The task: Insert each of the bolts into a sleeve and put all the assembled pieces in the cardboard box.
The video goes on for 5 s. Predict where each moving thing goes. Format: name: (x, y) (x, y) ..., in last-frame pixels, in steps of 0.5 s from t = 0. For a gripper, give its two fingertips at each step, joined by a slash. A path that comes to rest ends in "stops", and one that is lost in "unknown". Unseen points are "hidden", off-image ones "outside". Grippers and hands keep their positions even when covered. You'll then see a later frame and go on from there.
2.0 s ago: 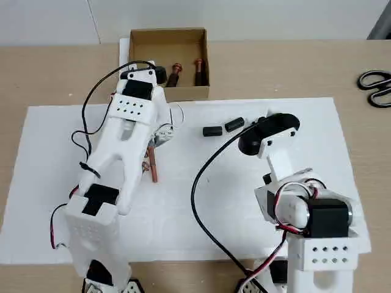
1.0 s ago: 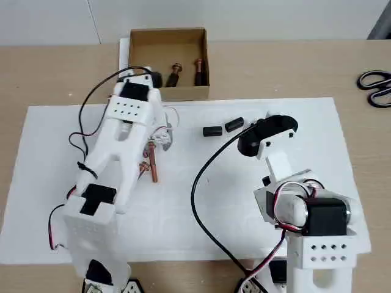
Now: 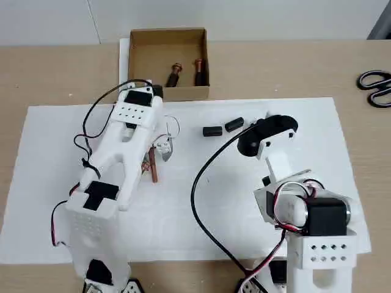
copper bolt: (152, 162) (153, 163) (157, 163) (157, 162) (153, 160) (159, 152) (160, 136) (157, 145) (128, 146) (107, 143) (131, 161)
copper bolt: (134, 181) (134, 181) (134, 181) hidden hidden (125, 183) (125, 183) (125, 183) (125, 183) (125, 183) hidden
black sleeve: hidden hidden hidden hidden hidden hidden hidden hidden (230, 186) (213, 186) (191, 187)
left gripper: (143, 159)/(166, 161) (144, 156)/(166, 157) (150, 155)/(165, 156) (152, 154)/(162, 155) (148, 153)/(157, 154) (155, 143)/(164, 143) (154, 122)/(164, 122) (150, 126)/(160, 126) (117, 126)/(131, 123) (86, 125)/(103, 120) (114, 147)/(130, 142)
right gripper: (272, 191)/(283, 187) (272, 191)/(283, 187) (272, 191)/(283, 187) (272, 191)/(283, 187) (272, 191)/(283, 187) (272, 191)/(283, 187) (268, 190)/(281, 185) (258, 189)/(272, 183) (220, 190)/(236, 183) (203, 189)/(219, 181) (181, 190)/(195, 179)

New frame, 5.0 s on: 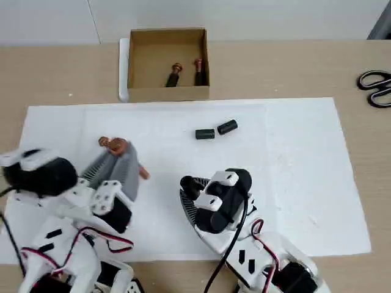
copper bolt: (131, 161) (152, 164) (160, 166) (164, 170) (167, 173) (163, 171) (165, 173) (173, 181) (180, 190) (184, 192) hidden
black sleeve: (191, 187) (183, 195) (180, 199) (183, 195) (185, 192) (184, 193) (181, 197) (184, 193) hidden hidden hidden
left gripper: (114, 147)/(130, 142) (135, 150)/(153, 146) (143, 152)/(161, 148) (148, 156)/(166, 153) (152, 157)/(169, 155) (147, 155)/(165, 152) (149, 158)/(167, 155) (158, 166)/(176, 164) (166, 176)/(184, 175) (171, 177)/(188, 177) (171, 173)/(188, 174)
right gripper: (181, 190)/(195, 179) (173, 199)/(188, 187) (170, 203)/(185, 191) (172, 198)/(187, 186) (174, 194)/(188, 182) (174, 196)/(188, 183) (171, 199)/(186, 187) (175, 196)/(189, 183) stops

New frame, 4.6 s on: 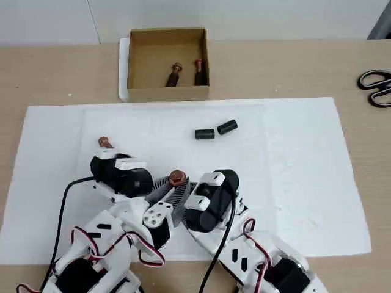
copper bolt: (185, 192) hidden hidden hidden (210, 181) (232, 162) (229, 135) (210, 101) (191, 67) (187, 59) (186, 58)
black sleeve: hidden hidden hidden (191, 193) (210, 181) (232, 162) (229, 134) (210, 100) (191, 66) hidden hidden
left gripper: (172, 176)/(189, 177) (171, 172)/(188, 174) (170, 167)/(187, 170) (150, 154)/(163, 157) (115, 116)/(123, 117) (115, 81)/(123, 82) (128, 85)/(135, 86) (130, 92)/(138, 92) (133, 99)/(140, 99) (137, 101)/(144, 100) (141, 101)/(148, 100)
right gripper: (175, 195)/(189, 183) (175, 196)/(190, 183) (175, 196)/(190, 183) (179, 192)/(194, 180) (198, 180)/(213, 171) (221, 163)/(236, 156) (219, 137)/(234, 132) (202, 104)/(215, 99) (185, 70)/(196, 66) (181, 62)/(192, 58) (180, 59)/(192, 55)

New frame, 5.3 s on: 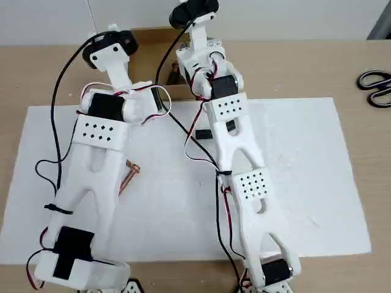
copper bolt: (186, 57) (193, 76) (193, 76) hidden (194, 76) stops
left gripper: (144, 101)/(151, 100) (134, 105)/(142, 104) (124, 119)/(131, 118) (113, 129)/(120, 127) (113, 131)/(120, 129) (111, 134)/(120, 134) stops
right gripper: (180, 58)/(192, 54) (188, 73)/(204, 68) (189, 82)/(205, 78) (198, 128)/(205, 113) (205, 140)/(207, 123) (205, 143)/(206, 125) (204, 142)/(204, 126) (203, 144)/(203, 128) (203, 145)/(203, 131) (203, 145)/(202, 132) (203, 146)/(202, 135)

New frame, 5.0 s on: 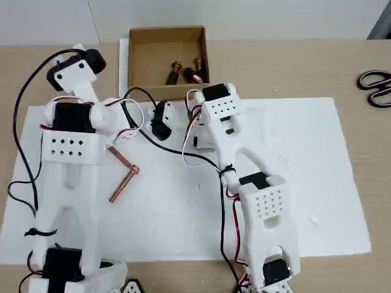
left gripper: (111, 134)/(120, 134) (104, 121)/(113, 120) (98, 124)/(107, 122) (93, 137)/(101, 135) (91, 155)/(99, 154) (95, 178)/(104, 180) (99, 195)/(108, 200) (105, 177)/(119, 183) (108, 174)/(124, 183) (111, 173)/(128, 182) (117, 171)/(133, 180)
right gripper: (203, 146)/(202, 135) (203, 136)/(206, 125) (210, 126)/(216, 117) (222, 117)/(230, 110) (238, 124)/(249, 120) (261, 155)/(273, 153) (275, 181)/(287, 179) (274, 185)/(287, 183) (282, 185)/(294, 183) stops

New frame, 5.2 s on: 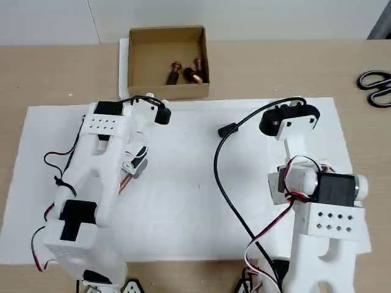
copper bolt: (125, 184) (125, 184) (126, 185) (126, 178) (133, 157) (133, 133) (115, 122) (114, 133) (142, 159) (156, 171) (161, 168)
black sleeve: hidden hidden hidden hidden hidden hidden (248, 171) (225, 174) (193, 180) (183, 189) (180, 191)
left gripper: (120, 170)/(136, 179) (123, 174)/(135, 182) (125, 179)/(135, 185) (126, 169)/(135, 173) (132, 145)/(141, 147) (127, 117)/(138, 117) (104, 104)/(118, 101) (96, 120)/(112, 115) (124, 149)/(141, 143) (139, 161)/(156, 155) (144, 157)/(161, 153)
right gripper: (284, 185)/(296, 183) (284, 185)/(296, 183) (284, 185)/(296, 183) (284, 185)/(296, 183) (287, 179)/(299, 176) (274, 172)/(287, 169) (238, 172)/(255, 167) (215, 176)/(233, 170) (183, 184)/(199, 174) (172, 193)/(188, 181) (170, 195)/(186, 183)

